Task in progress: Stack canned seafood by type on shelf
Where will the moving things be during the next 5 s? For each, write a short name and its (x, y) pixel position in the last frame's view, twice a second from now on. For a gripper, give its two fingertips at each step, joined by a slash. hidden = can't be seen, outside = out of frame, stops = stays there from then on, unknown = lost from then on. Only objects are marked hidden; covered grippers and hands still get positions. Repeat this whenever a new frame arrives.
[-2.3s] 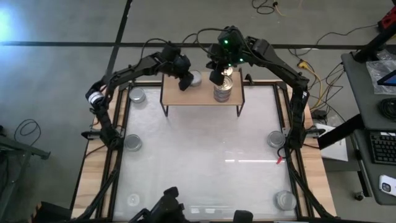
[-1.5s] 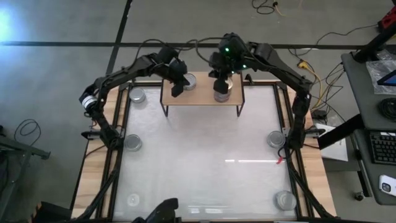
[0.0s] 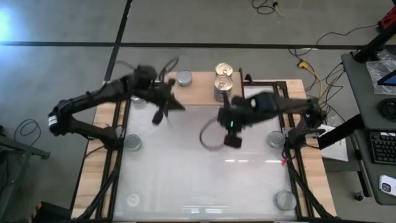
short silver can: (276, 139) (276, 139) (276, 139) (276, 139) (261, 146) (244, 154) (237, 151) (226, 146) (218, 146) (214, 147) (209, 148)
robot's left gripper: (185, 109)/(185, 109) (188, 162)/(188, 162) (193, 202)/(193, 202) (203, 211)/(203, 211) (197, 198)/(197, 198) (192, 198)/(192, 198) (190, 211)/(190, 211) (190, 184)/(190, 184) (187, 170)/(187, 171) (181, 168)/(181, 168) (176, 168)/(176, 168)
robot's right gripper: (225, 126)/(225, 126) (246, 147)/(246, 147) (270, 141)/(270, 141) (273, 141)/(273, 141) (249, 154)/(249, 154) (256, 162)/(256, 162) (252, 161)/(252, 160) (237, 156)/(237, 155) (225, 140)/(225, 140) (216, 140)/(217, 140) (222, 143)/(222, 143)

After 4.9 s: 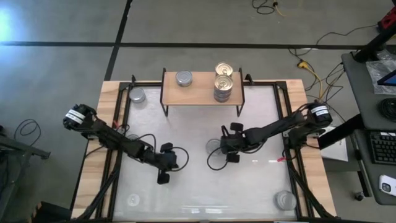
short silver can: (214, 147) (191, 155) (191, 155) (190, 155) (189, 153) (188, 153) (189, 156) stops
robot's left gripper: (178, 167)/(178, 167) (168, 169)/(168, 169) (168, 157)/(168, 160) (177, 149)/(175, 158) (176, 152)/(174, 161) (182, 149)/(179, 158) (179, 157)/(176, 166) (174, 158)/(173, 167) (174, 154)/(171, 167) (179, 147)/(176, 162) (180, 147)/(178, 162)
robot's right gripper: (227, 142)/(227, 142) (199, 151)/(199, 151) (206, 155)/(206, 155) (194, 171)/(195, 166) (199, 156)/(201, 149) (194, 158)/(196, 150) (198, 159)/(201, 150) (200, 166)/(204, 154) (199, 165)/(205, 152) (199, 164)/(205, 151) (198, 158)/(204, 145)

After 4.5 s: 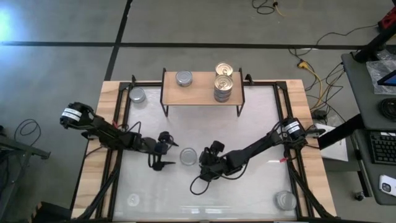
short silver can: (189, 157) (189, 157) (189, 158) (188, 158) (188, 159) (188, 160) (188, 160) (186, 146) (183, 128) (181, 105) (182, 94)
robot's left gripper: (179, 147)/(176, 162) (180, 147)/(178, 162) (188, 152)/(184, 167) (187, 152)/(183, 167) (186, 152)/(183, 167) (189, 153)/(186, 169) (191, 154)/(188, 169) (190, 152)/(187, 167) (186, 130)/(186, 146) (181, 98)/(184, 114) (178, 87)/(183, 100)
robot's right gripper: (199, 164)/(205, 151) (198, 158)/(204, 145) (196, 161)/(202, 148) (197, 160)/(202, 147) (196, 159)/(202, 145) (194, 158)/(200, 144) (195, 159)/(200, 146) (202, 155)/(208, 142) (206, 159)/(213, 146) (198, 152)/(204, 137) (178, 102)/(183, 87)

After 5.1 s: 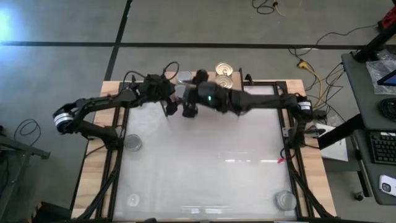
robot's right gripper: (177, 96)/(182, 82) (184, 84)/(185, 82) (183, 87)/(183, 87) (179, 87)/(179, 86) (180, 90)/(181, 90) (182, 91)/(182, 91) stops

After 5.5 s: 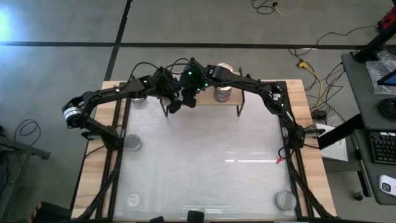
robot's left gripper: (180, 89)/(184, 102) (178, 90)/(183, 104) (177, 88)/(182, 102) (174, 87)/(178, 101) (172, 94)/(175, 110) (171, 110)/(172, 127) (170, 130)/(170, 148) (146, 156)/(148, 173) (126, 147)/(134, 159) (130, 143)/(134, 146) (131, 139)/(132, 140)
robot's right gripper: (183, 94)/(183, 94) (183, 95)/(183, 94) (184, 95)/(184, 95) (184, 94)/(184, 94) (184, 92)/(184, 91) (183, 89)/(183, 89) (185, 91)/(185, 91) (191, 155)/(191, 155) (196, 184)/(196, 183) (193, 188)/(193, 188) (193, 187)/(193, 187)

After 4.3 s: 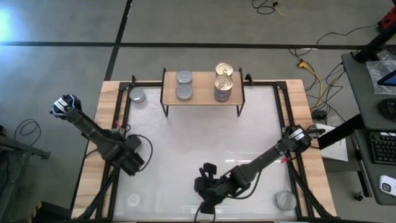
short silver can: (132, 143) hidden hidden hidden (171, 164) (172, 163) (183, 158) (192, 155) (192, 156) (191, 158) (192, 159)
robot's left gripper: (129, 146)/(135, 153) (131, 140)/(131, 140) (138, 138)/(138, 138) (172, 152)/(172, 152) (161, 172)/(161, 172) (164, 173)/(164, 173) (178, 155)/(178, 155) (180, 158)/(180, 158) (184, 155)/(184, 155) (188, 148)/(188, 148) (177, 158)/(177, 158)
robot's right gripper: (195, 189)/(195, 189) (193, 188)/(193, 187) (192, 184)/(192, 184) (199, 173)/(199, 173) (201, 170)/(201, 169) (194, 167)/(194, 167) (199, 163)/(199, 163) (211, 150)/(211, 150) (200, 152)/(200, 151) (201, 165)/(201, 165) (210, 162)/(211, 159)

